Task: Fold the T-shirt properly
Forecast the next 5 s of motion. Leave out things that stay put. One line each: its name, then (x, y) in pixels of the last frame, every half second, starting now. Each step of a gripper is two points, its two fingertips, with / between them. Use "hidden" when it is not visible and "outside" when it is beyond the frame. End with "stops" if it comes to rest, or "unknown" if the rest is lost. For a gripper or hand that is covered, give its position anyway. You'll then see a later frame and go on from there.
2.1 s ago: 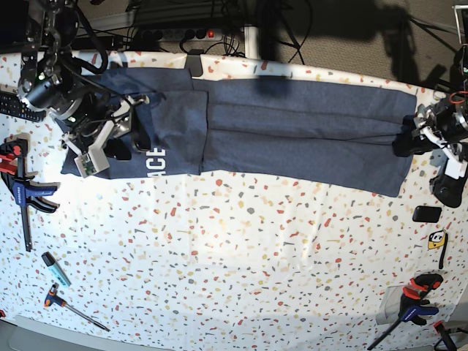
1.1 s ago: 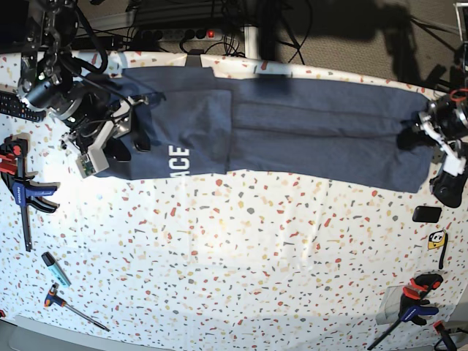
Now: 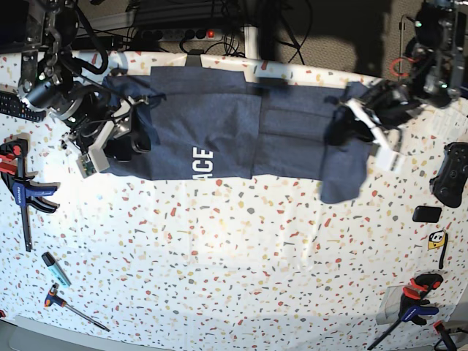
navy T-shirt with white lettering: (235, 131) (226, 130) (225, 131) (225, 131) (225, 131) (225, 131) (225, 131) (225, 131) (224, 131) (220, 132) (217, 133)
robot's left gripper: (331, 143)/(329, 142) (270, 141)/(268, 140) (276, 155)/(255, 147) (282, 158)/(260, 148) (286, 140)/(265, 130) (214, 120)/(194, 105) (238, 173)/(216, 158) (280, 157)/(257, 145) (270, 137)/(249, 127) (234, 172)/(213, 157) (221, 172)/(201, 157)

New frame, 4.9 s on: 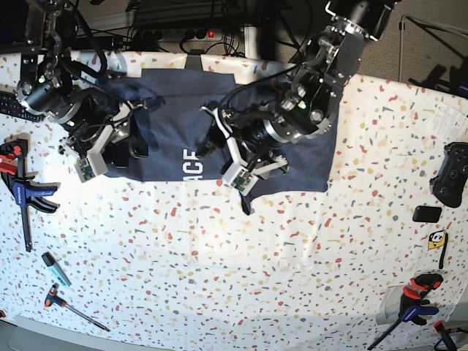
navy T-shirt with white lettering: (217, 133) (217, 133) (217, 133) (217, 133) (217, 133) (217, 133) (217, 133) (217, 133) (206, 135) (210, 140) (232, 143)
robot's left gripper: (221, 170)/(201, 155) (222, 190)/(201, 175) (330, 206)/(308, 199) (388, 166)/(368, 162) (388, 160)/(368, 157) (388, 162)/(368, 159) (388, 162)/(368, 159) (385, 162)/(365, 158) (385, 161)/(364, 158) (365, 138)/(345, 133) (350, 123)/(330, 117)
robot's right gripper: (153, 158)/(137, 169) (153, 157)/(137, 168) (152, 150)/(136, 161) (142, 136)/(126, 145) (140, 119)/(125, 126) (108, 147)/(93, 151) (101, 132)/(88, 135) (125, 136)/(114, 138) (118, 141)/(117, 142) (112, 176)/(111, 176) (248, 157)/(247, 158)

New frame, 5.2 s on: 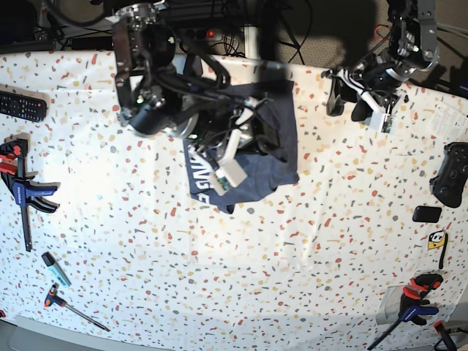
navy T-shirt with white lettering: (241, 143) (248, 140) (249, 139) (248, 141) (249, 146) (256, 152) (266, 157) stops
robot's left gripper: (349, 120)/(329, 114) (350, 120)/(330, 114) (343, 138)/(324, 133) (285, 108)/(278, 105) (283, 124)/(276, 122) (305, 169)/(299, 167) (303, 192)/(296, 190) (319, 192)/(319, 192) (369, 120)/(369, 120) (379, 31)/(379, 31) outside
robot's right gripper: (282, 151)/(281, 152) (334, 131)/(324, 142) (292, 195)/(291, 196) (237, 187)/(237, 187) (224, 177)/(224, 177) (218, 146)/(217, 146) (248, 120)/(248, 120) (205, 154)/(205, 154) (140, 110)/(139, 111) (137, 19)/(136, 19) outside

